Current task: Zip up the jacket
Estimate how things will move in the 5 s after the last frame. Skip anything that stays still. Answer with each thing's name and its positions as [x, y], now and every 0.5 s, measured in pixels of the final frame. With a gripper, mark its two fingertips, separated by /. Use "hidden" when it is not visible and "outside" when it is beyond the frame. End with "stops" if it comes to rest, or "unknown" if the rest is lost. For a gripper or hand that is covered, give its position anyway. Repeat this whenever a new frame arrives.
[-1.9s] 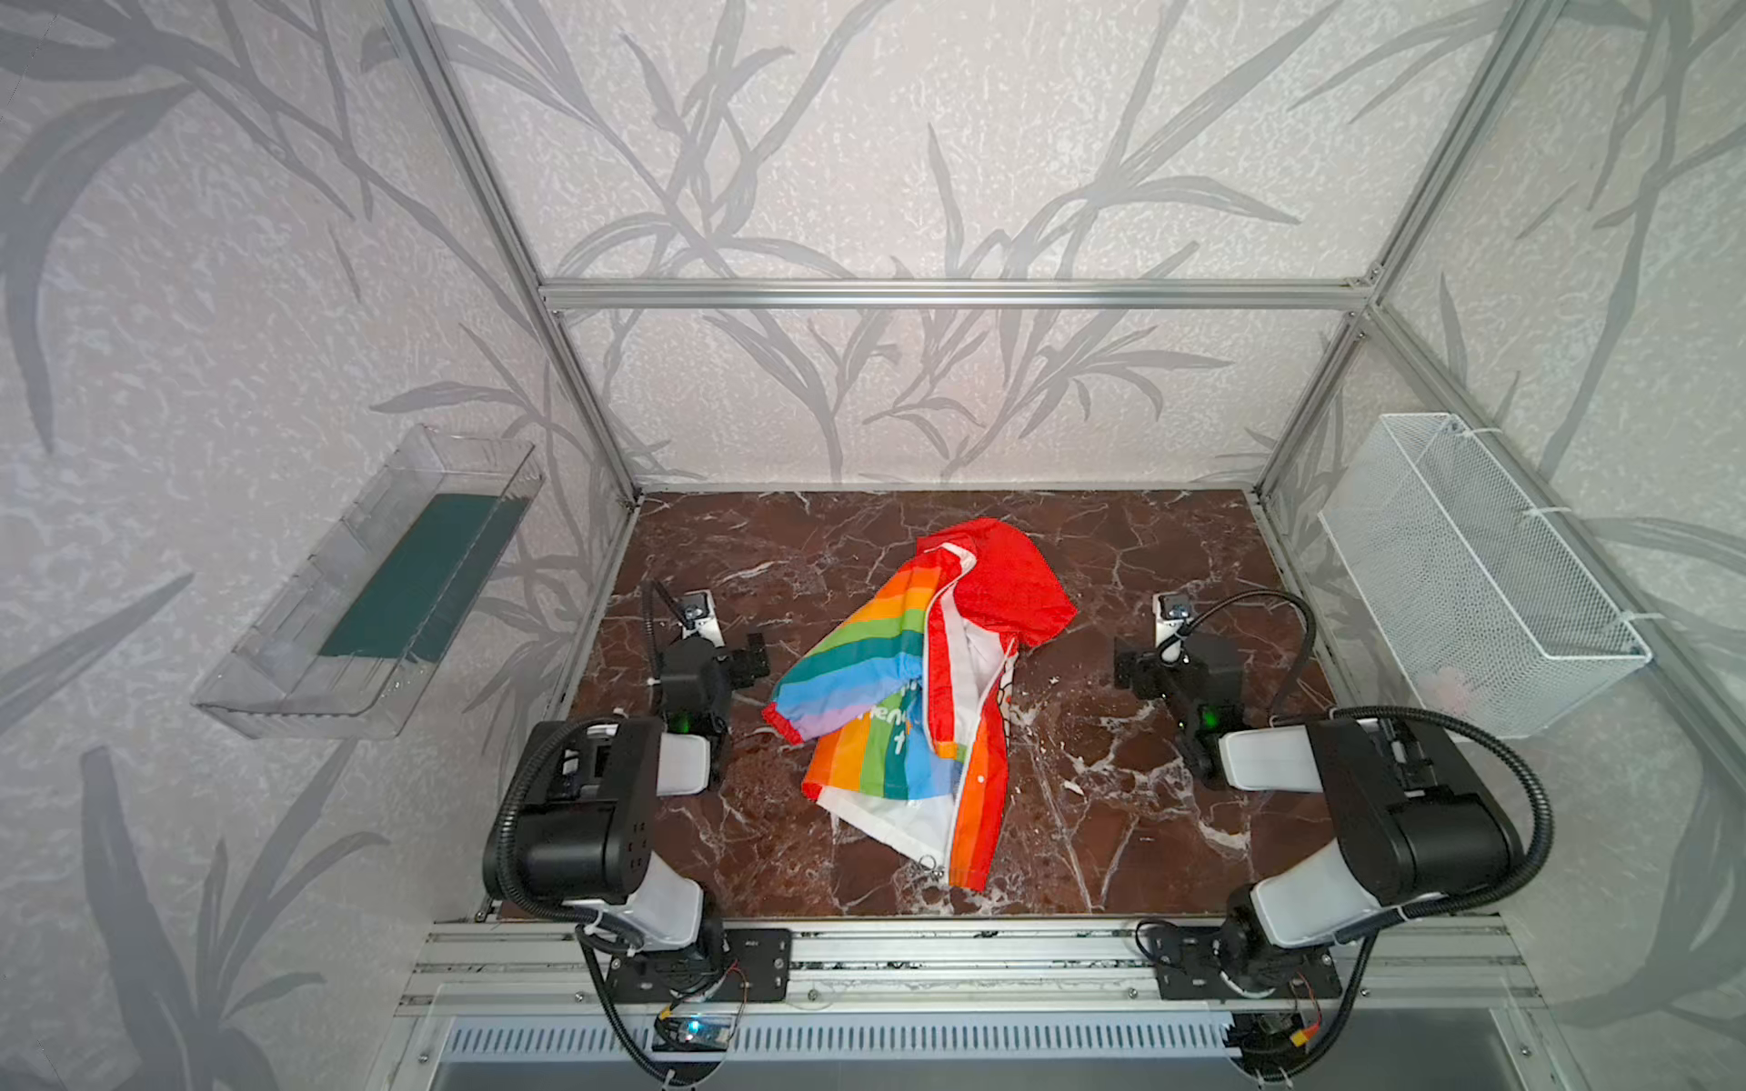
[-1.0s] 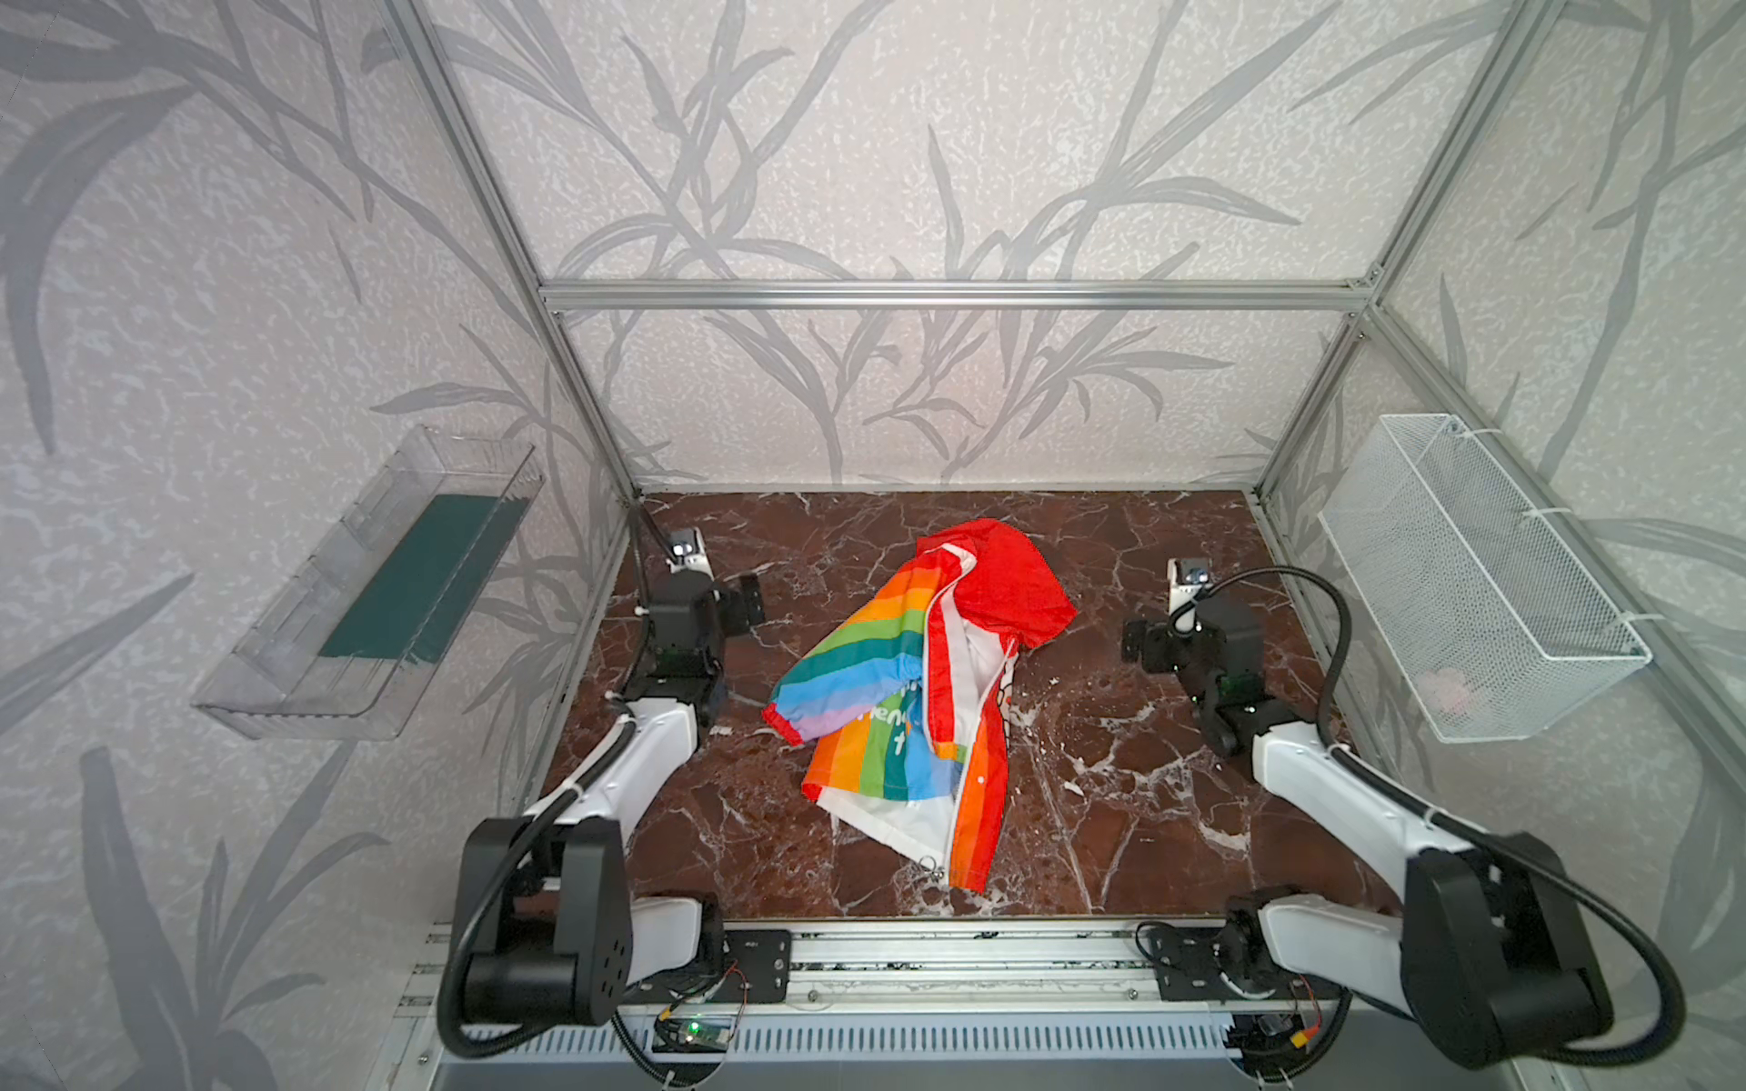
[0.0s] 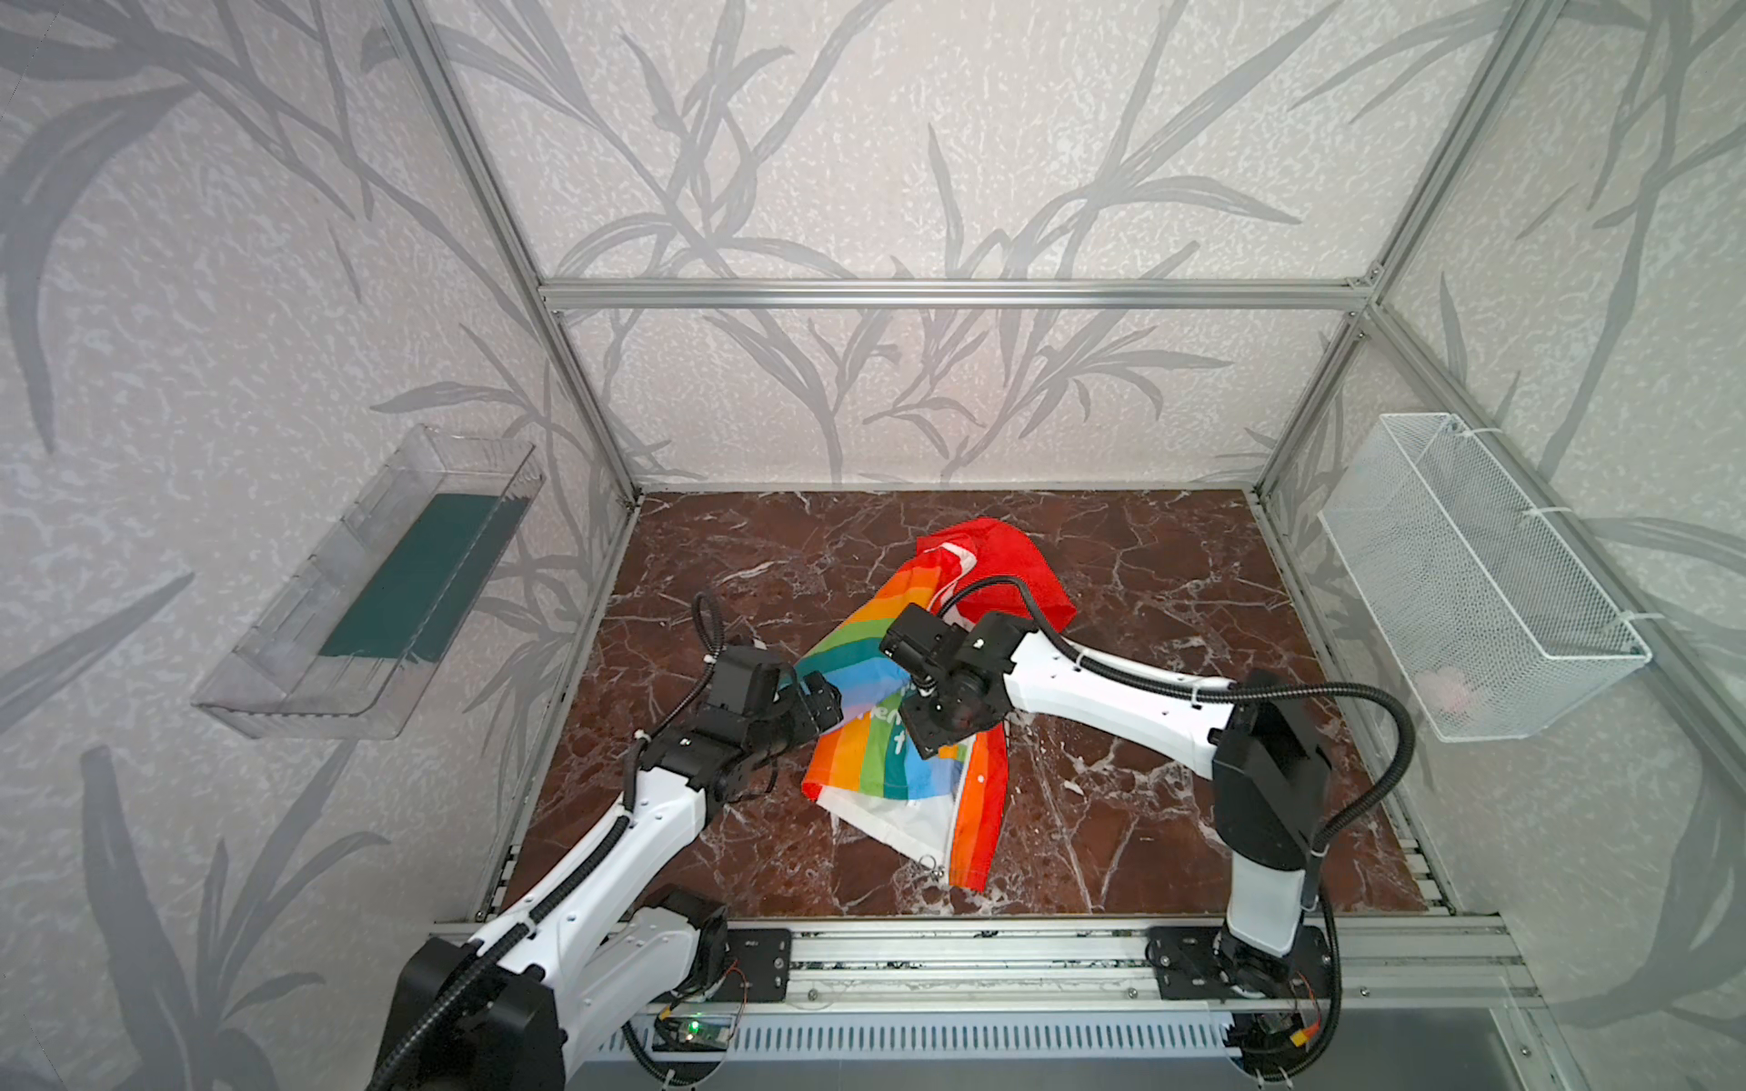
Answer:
left gripper: [769, 712]/[802, 734] [772, 717]/[805, 739] [806, 654]/[834, 674] [851, 629]/[876, 648] [911, 659]/[938, 678] [926, 662]/[950, 683] [911, 647]/[928, 670] [895, 633]/[906, 657] stops
right gripper: [925, 756]/[938, 731] [930, 750]/[938, 742] [915, 678]/[920, 670] [904, 636]/[907, 627] stops

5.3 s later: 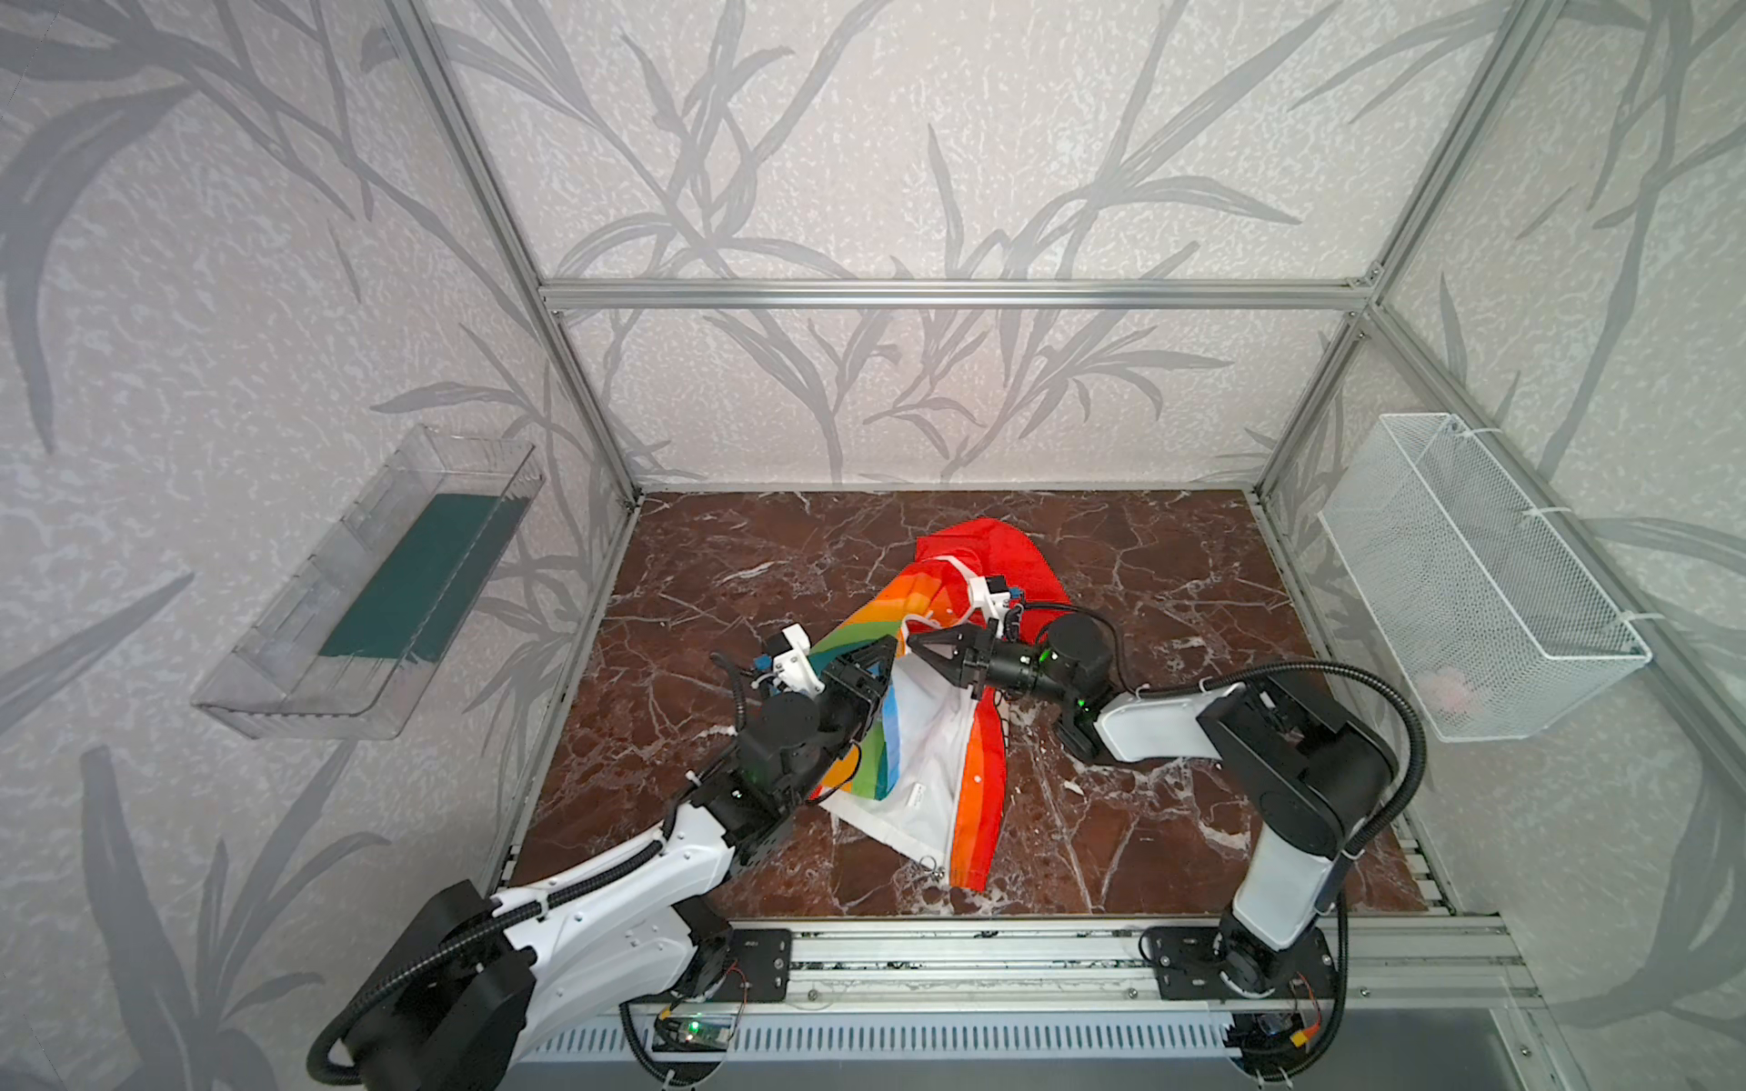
left gripper: [889, 638]/[898, 646] [891, 642]/[900, 650] [894, 647]/[902, 653] [893, 651]/[901, 657] [888, 657]/[896, 663] [883, 675]/[892, 680] [873, 696]/[881, 702] [868, 707]/[876, 712] stops
right gripper: [906, 644]/[908, 636] [905, 646]/[907, 638] [904, 648]/[906, 640] [916, 662]/[913, 645] [960, 728]/[956, 701] [978, 837]/[984, 809] [961, 880]/[974, 852] [949, 871]/[970, 852] [947, 869]/[970, 855] [946, 874]/[966, 861] [945, 874]/[961, 866]

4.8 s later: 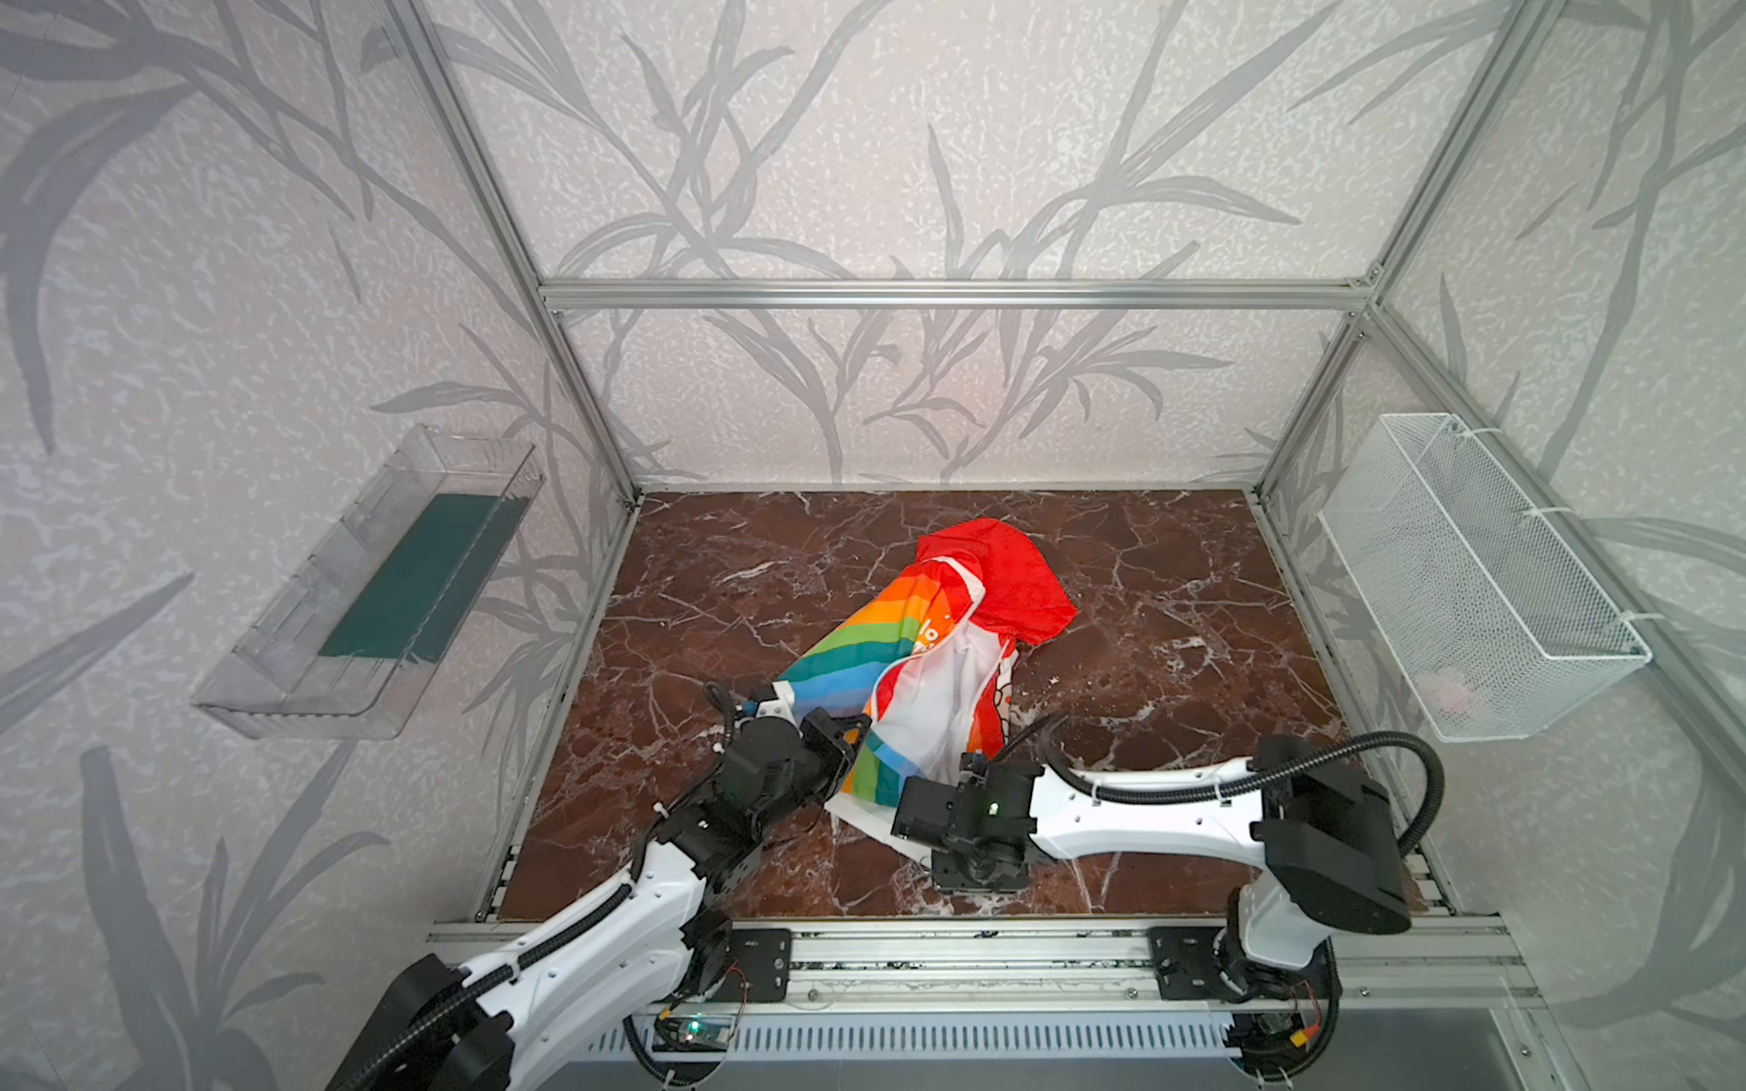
rainbow jacket with red hood: [925, 693] [925, 693] [925, 693] [962, 669] [972, 657] [963, 652] [955, 646] [963, 659] [971, 672] [979, 685] [979, 685]
left gripper: [862, 715]/[870, 720] [865, 720]/[873, 726] [870, 717]/[878, 723] [911, 678]/[917, 686] [926, 641]/[932, 650] [924, 606]/[930, 614] [922, 570]/[927, 578] [922, 591]/[927, 599] [922, 612]/[927, 620] [922, 633]/[927, 641] [927, 634]/[932, 642]
right gripper: [944, 876]/[963, 865] [947, 873]/[958, 867] [952, 870]/[960, 865] [1061, 775]/[1067, 767] [1095, 718]/[1100, 709] [1078, 686]/[1083, 678] [1061, 655]/[1067, 646] [1078, 708]/[1084, 700] [1094, 762]/[1101, 754] [1110, 816]/[1118, 807] [1098, 819]/[1106, 810]

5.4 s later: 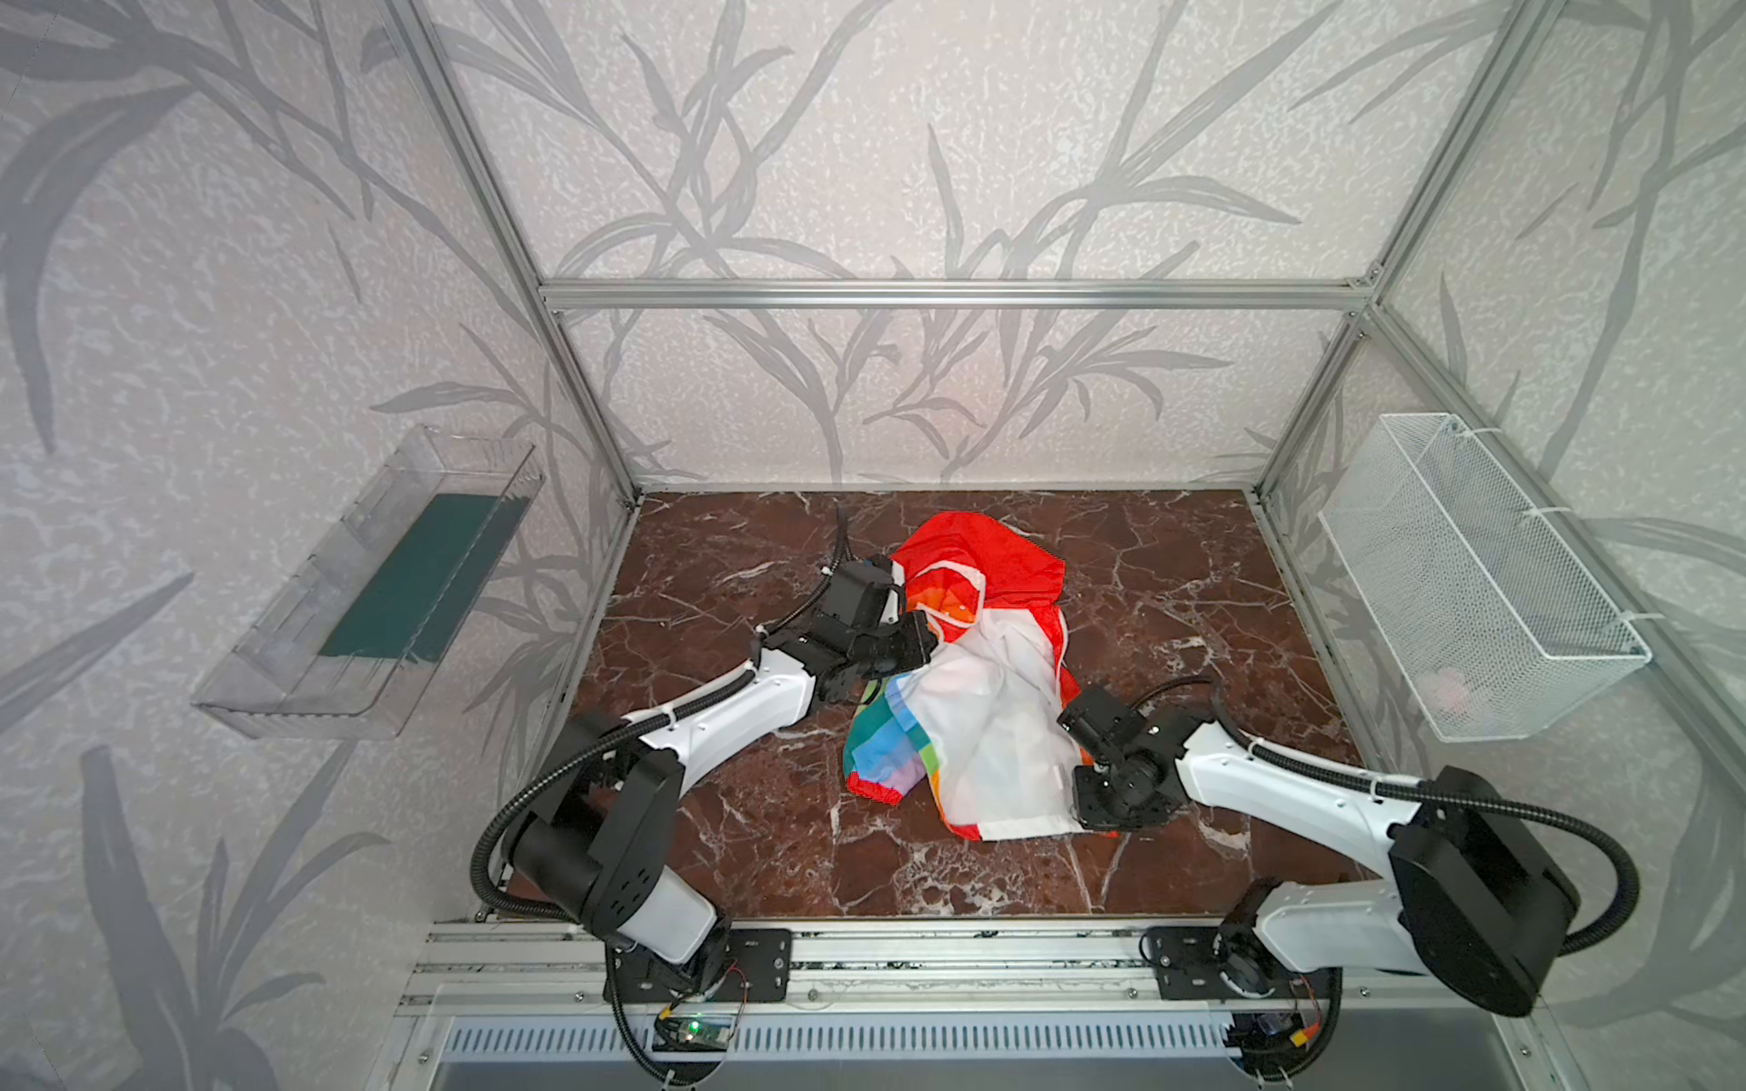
rainbow jacket with red hood: [979, 685] [977, 682] [961, 663] [950, 651] [940, 653] [933, 660] [926, 670] [924, 676] stops
left gripper: [930, 636]/[936, 644] [927, 630]/[933, 638] [939, 589]/[945, 597] [943, 562]/[949, 571] [928, 555]/[933, 563] [909, 547]/[916, 553] [905, 541]/[913, 547] [912, 544]/[920, 549] [916, 549]/[924, 555] stops
right gripper: [1088, 821]/[1097, 813] [1094, 805]/[1099, 796] [1053, 723]/[1059, 715] [1019, 652]/[1024, 644] [997, 613]/[1002, 604] [985, 604]/[990, 596] [962, 600]/[967, 592] [945, 593]/[950, 585] [944, 581]/[949, 573] stops

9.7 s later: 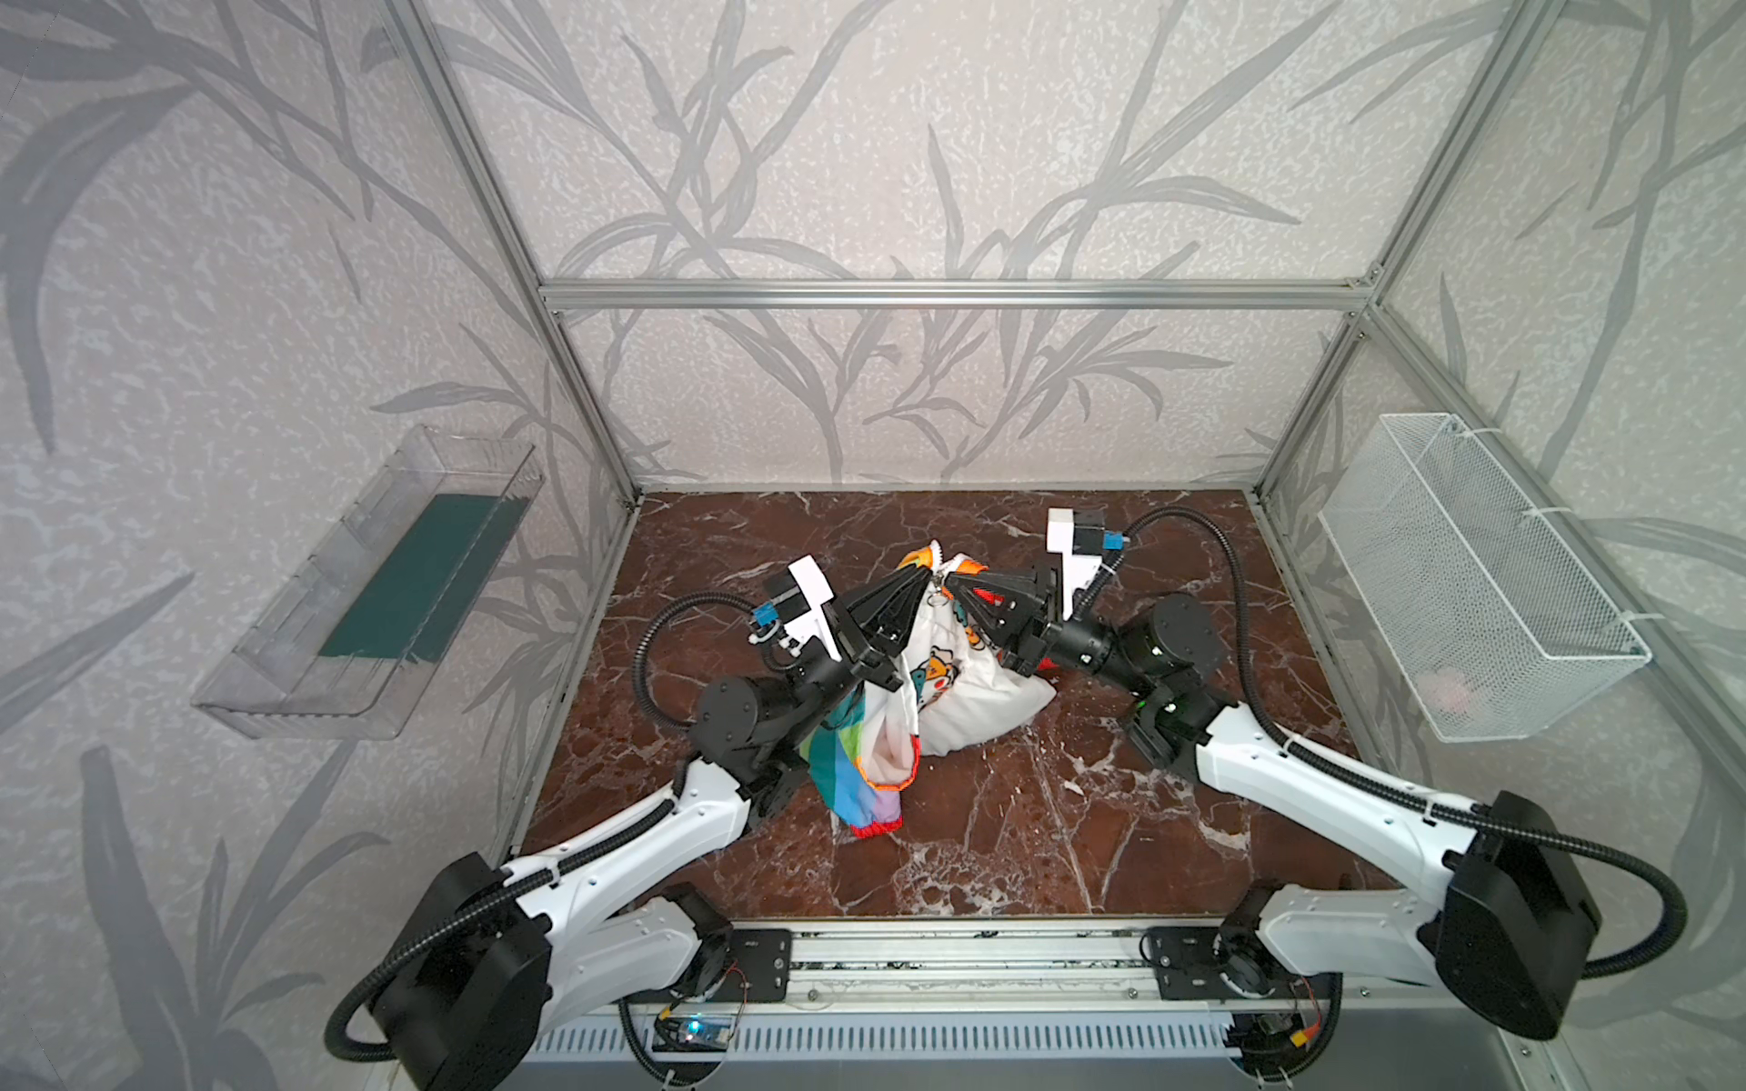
rainbow jacket with red hood: [925, 690] [925, 691] [926, 697] [930, 708] [966, 598] [1014, 539] [1021, 594] [1018, 616] [1015, 639] stops
left gripper: [925, 565]/[933, 570] [925, 565]/[933, 571] [925, 571]/[933, 576] [925, 580]/[933, 585] [979, 437]/[985, 444] [1002, 512]/[1006, 520] [1002, 682]/[1003, 690] [990, 723]/[990, 731] [963, 758]/[960, 769] stops
right gripper: [941, 578]/[947, 570] [942, 578]/[947, 570] [945, 580]/[951, 571] [949, 583]/[954, 575] [999, 442]/[1005, 433] [1022, 514]/[1028, 506] [1036, 687]/[1042, 677] [1053, 728]/[1058, 715] [1081, 742]/[1100, 717] [1030, 756]/[1064, 742] [988, 775]/[1023, 788]

